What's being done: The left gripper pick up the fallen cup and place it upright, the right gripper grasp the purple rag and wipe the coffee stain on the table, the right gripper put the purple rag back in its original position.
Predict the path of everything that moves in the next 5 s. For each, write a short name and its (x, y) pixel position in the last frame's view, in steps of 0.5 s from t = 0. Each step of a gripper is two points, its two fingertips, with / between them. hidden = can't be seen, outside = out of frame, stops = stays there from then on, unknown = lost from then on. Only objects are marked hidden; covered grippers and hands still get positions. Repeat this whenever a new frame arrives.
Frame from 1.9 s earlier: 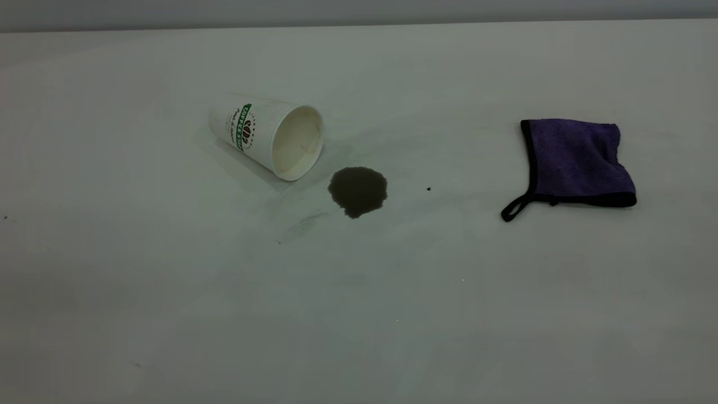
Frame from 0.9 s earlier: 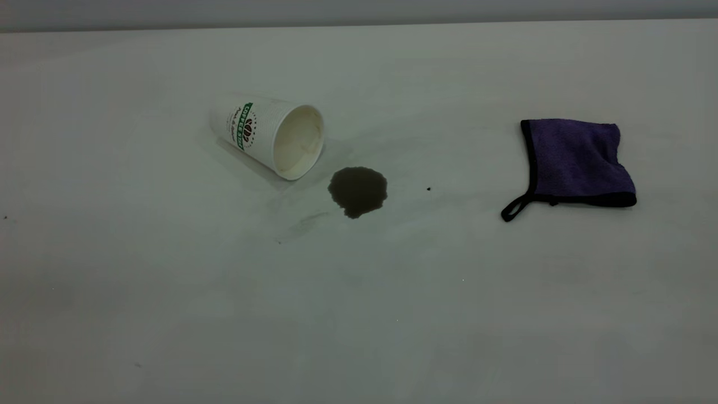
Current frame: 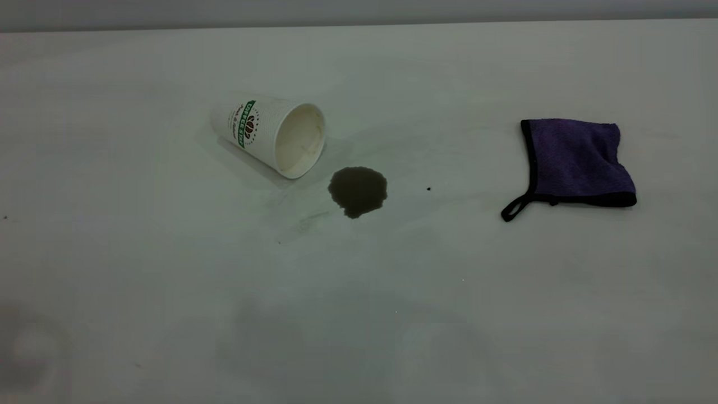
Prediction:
white paper cup: (271, 135) (271, 135) (271, 135) (271, 135) (266, 115) (277, 60) (301, 32) (288, 60) (286, 76) stops
robot's left gripper: outside outside (213, 27)/(269, 75) (272, 69)/(307, 117) (262, 81)/(280, 114) outside outside (260, 34)/(263, 34) (243, 33)/(282, 33) outside outside

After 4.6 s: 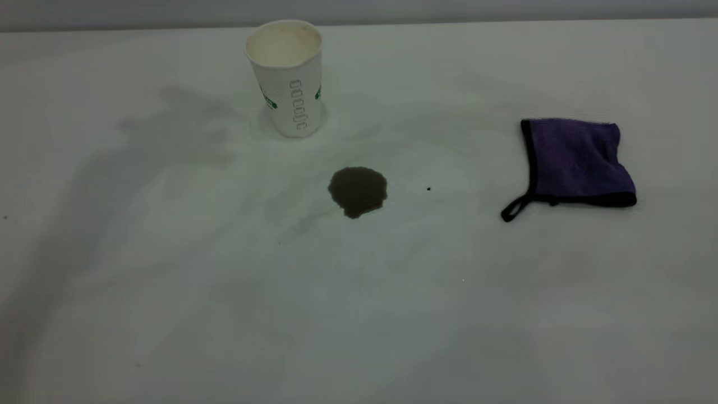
robot's right gripper: outside outside outside outside outside outside outside outside outside outside (592, 114)/(649, 103)

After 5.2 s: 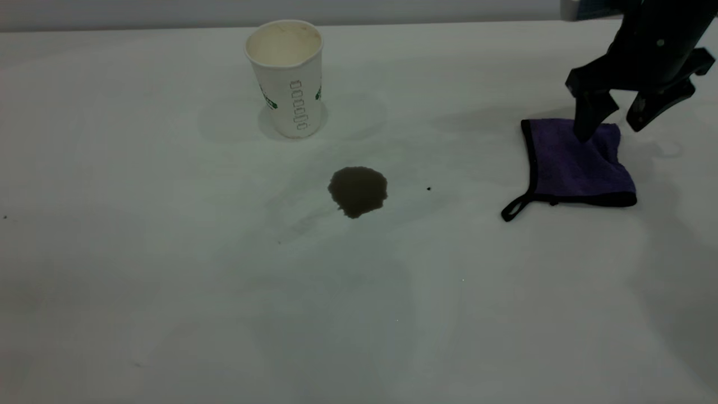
purple rag: (576, 164) (575, 165) (514, 171) (403, 186) (386, 180) (387, 172) (520, 146) (572, 147) stops
robot's right gripper: (583, 126)/(636, 116) (560, 159)/(605, 149) (533, 159)/(537, 158) (349, 168)/(353, 166) (305, 202)/(309, 200) (394, 159)/(398, 157) (536, 143)/(541, 143) (607, 27)/(670, 22) outside outside outside

